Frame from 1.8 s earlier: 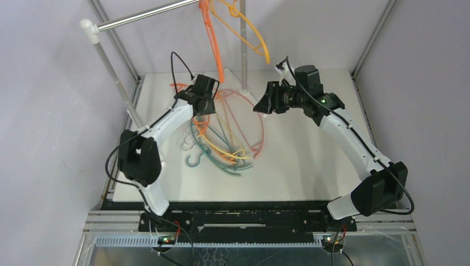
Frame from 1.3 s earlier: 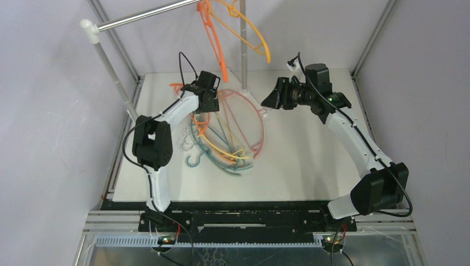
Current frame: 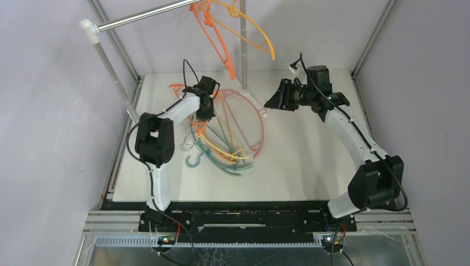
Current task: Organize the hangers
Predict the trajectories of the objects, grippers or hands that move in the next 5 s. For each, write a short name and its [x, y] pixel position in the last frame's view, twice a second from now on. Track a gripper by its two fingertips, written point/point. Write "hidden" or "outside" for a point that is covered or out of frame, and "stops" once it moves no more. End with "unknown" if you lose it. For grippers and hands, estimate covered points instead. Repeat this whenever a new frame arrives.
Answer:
red-orange hanger: [192, 105] [175, 69] [181, 56] [186, 41] [192, 30] [205, 27] [222, 23] [228, 27] [236, 24] stops
red-orange hanger: [215, 37] [216, 37] [216, 37] [218, 35] [219, 33] [225, 30] [237, 27] stops
robot's left gripper: [208, 120]/[208, 120] [197, 90]/[197, 90] [202, 81]/[202, 81] [206, 64]/[206, 64] [208, 47]/[208, 47] [220, 44]/[220, 44] [245, 35]/[245, 35] [233, 46]/[245, 36] [219, 52]/[231, 44] [199, 109]/[214, 101] [175, 124]/[190, 115]
robot's right gripper: [266, 105]/[272, 106] [266, 105]/[271, 106] [267, 105]/[272, 106] [267, 105]/[272, 106] [270, 105]/[276, 106] [273, 104]/[279, 105] [278, 100]/[283, 101] [276, 101]/[284, 103] [275, 104]/[284, 106] [246, 139]/[254, 133] [222, 155]/[228, 148]

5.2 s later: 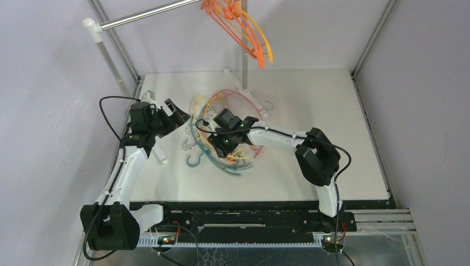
yellow hanger with metal hook: [214, 132] [214, 132] [214, 132] [213, 119] [210, 110] [206, 112] [203, 108] [201, 102] [186, 82] [172, 63] [179, 58]
robot's left gripper: [174, 125]/[189, 116] [173, 126]/[188, 117] [172, 123]/[187, 114] [172, 115]/[185, 108] [175, 116]/[185, 108] [190, 121]/[200, 110] [192, 107]/[201, 95] [202, 90]/[202, 89] [175, 66]/[176, 65] [176, 51]/[177, 50] [182, 45]/[183, 44]
robot's right gripper: [220, 155]/[226, 149] [223, 153]/[227, 150] [222, 155]/[222, 154] [217, 145]/[217, 145] [208, 115]/[208, 115] [204, 118]/[204, 118] [205, 115]/[205, 115] [202, 115]/[202, 115] [223, 101]/[225, 101] [233, 99]/[235, 99] [238, 98]/[240, 98]

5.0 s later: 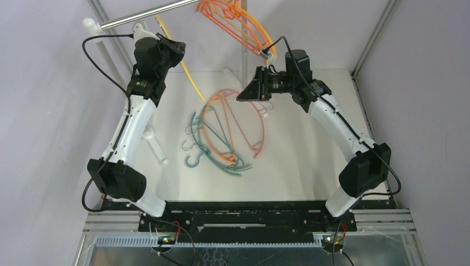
yellow hanger with metal hook: [179, 58] [184, 47] [184, 58] [186, 67] [187, 75] [188, 73] [199, 58] [187, 51] [178, 41] [176, 36] [178, 41]
robot's left gripper: [182, 44]/[183, 43] [187, 34]/[187, 33] [187, 48]/[188, 47] [189, 55]/[189, 54] [196, 61]/[196, 60] [192, 64]/[194, 60] [180, 80]/[189, 73] [186, 103]/[196, 95] [185, 114]/[196, 108] [181, 120]/[192, 114] [181, 121]/[195, 114]
robot's right gripper: [238, 98]/[239, 98] [239, 100]/[241, 101] [218, 117]/[230, 104] [203, 112]/[219, 95] [201, 110]/[213, 98] [208, 101]/[208, 101] [215, 91]/[215, 91] [209, 90]/[209, 90] [203, 73]/[203, 73] [196, 70]/[196, 70] [195, 80]/[206, 73]

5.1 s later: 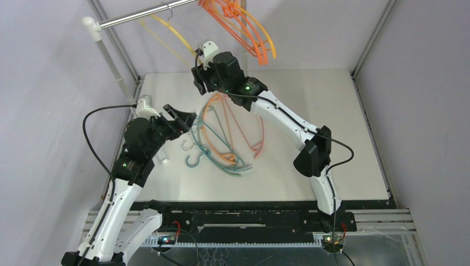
yellow hanger with metal hook: [178, 42] [190, 47] [184, 45] stops
teal plastic hanger: [214, 148] [214, 148] [214, 148] [214, 148] [214, 148] [218, 141] [227, 126] [236, 126] [235, 118] [234, 111] [235, 116]
robot's left gripper: [181, 121]/[195, 114] [184, 125]/[197, 118] [185, 138]/[197, 128] [182, 143]/[194, 134] [179, 150]/[191, 140] [175, 150]/[186, 139] [164, 130]/[176, 119] [172, 123]/[183, 112] [178, 120]/[189, 110] [177, 125]/[188, 115] [180, 129]/[191, 120]
robot's right gripper: [196, 82]/[209, 74] [225, 99]/[241, 89] [228, 151]/[237, 139] [224, 172]/[229, 163] [227, 171]/[231, 165] [229, 164]/[229, 164] [236, 139]/[236, 139] [252, 132]/[252, 132] [241, 119]/[241, 119] [240, 109]/[240, 109] [240, 118]/[240, 118]

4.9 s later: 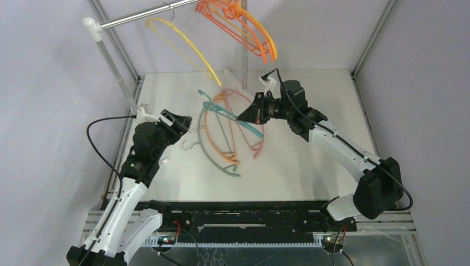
teal plastic hanger: [231, 117] [250, 111] [254, 92] [243, 56] [226, 35] [215, 33] [220, 31] [225, 30] [230, 30] stops
robot's right gripper: [238, 118]/[238, 118] [256, 113]/[256, 113] [263, 107]/[263, 107] [252, 63]/[252, 63] [238, 38]/[238, 38] [224, 40]/[224, 40] [244, 38]/[248, 40] [251, 46]/[261, 46] [244, 106]/[261, 96] [263, 133]/[278, 131] [260, 136]/[272, 136]

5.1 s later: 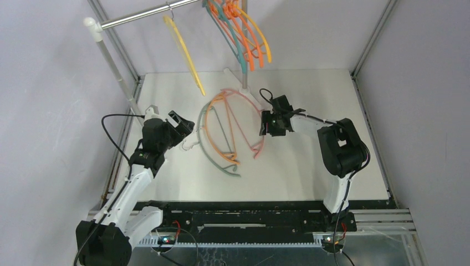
pink hanger with metal hook: [244, 121] [242, 122] [238, 123] [241, 111] [234, 133] [223, 133] [224, 136] [232, 132] [234, 94] [224, 53] [217, 40]
robot's left gripper: [179, 134]/[192, 123] [179, 136]/[192, 125] [178, 137]/[192, 127] [179, 138]/[192, 127] [184, 127]/[196, 118] [187, 130]/[199, 121] [187, 131]/[199, 122] [190, 127]/[203, 118] [186, 127]/[199, 119] [184, 136]/[198, 128] [184, 139]/[198, 131]
robot's right gripper: [261, 134]/[272, 135] [254, 134]/[260, 135] [252, 139]/[252, 139] [261, 132]/[261, 132] [258, 144]/[258, 144] [249, 143]/[249, 143] [246, 146]/[246, 146] [253, 142]/[253, 142] [253, 110]/[253, 110] [237, 68]/[237, 68] [221, 47]/[221, 47]

